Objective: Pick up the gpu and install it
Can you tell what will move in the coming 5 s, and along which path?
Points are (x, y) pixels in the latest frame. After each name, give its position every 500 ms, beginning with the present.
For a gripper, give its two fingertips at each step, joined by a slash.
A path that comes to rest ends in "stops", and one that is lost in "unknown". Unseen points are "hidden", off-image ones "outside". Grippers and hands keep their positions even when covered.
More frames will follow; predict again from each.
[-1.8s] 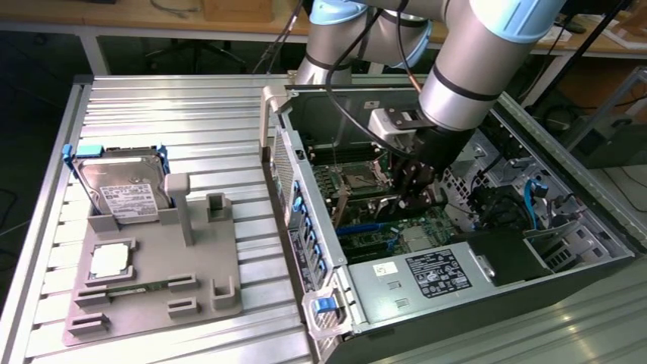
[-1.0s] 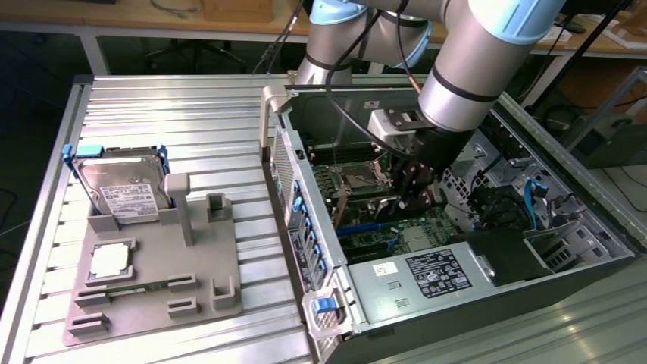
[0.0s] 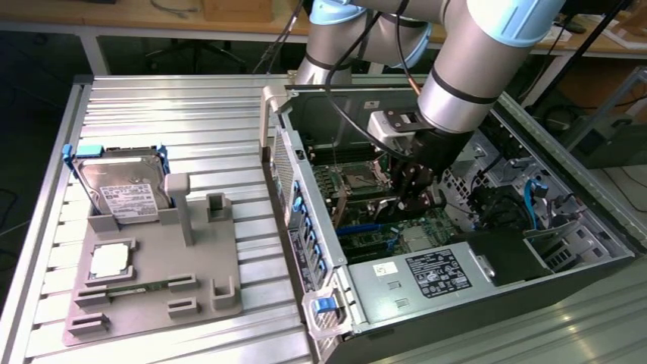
graphics card: (380, 211) (379, 212) (378, 213) (375, 214) (372, 214) (369, 215) (366, 215) (362, 215) stops
gripper: (390, 201)/(395, 210) (390, 201)/(395, 210) (390, 202)/(394, 211) (387, 204)/(391, 213) (384, 205)/(388, 214) (379, 205)/(383, 215) (377, 206)/(381, 215) (374, 205)/(378, 214) (370, 205)/(374, 215) stops

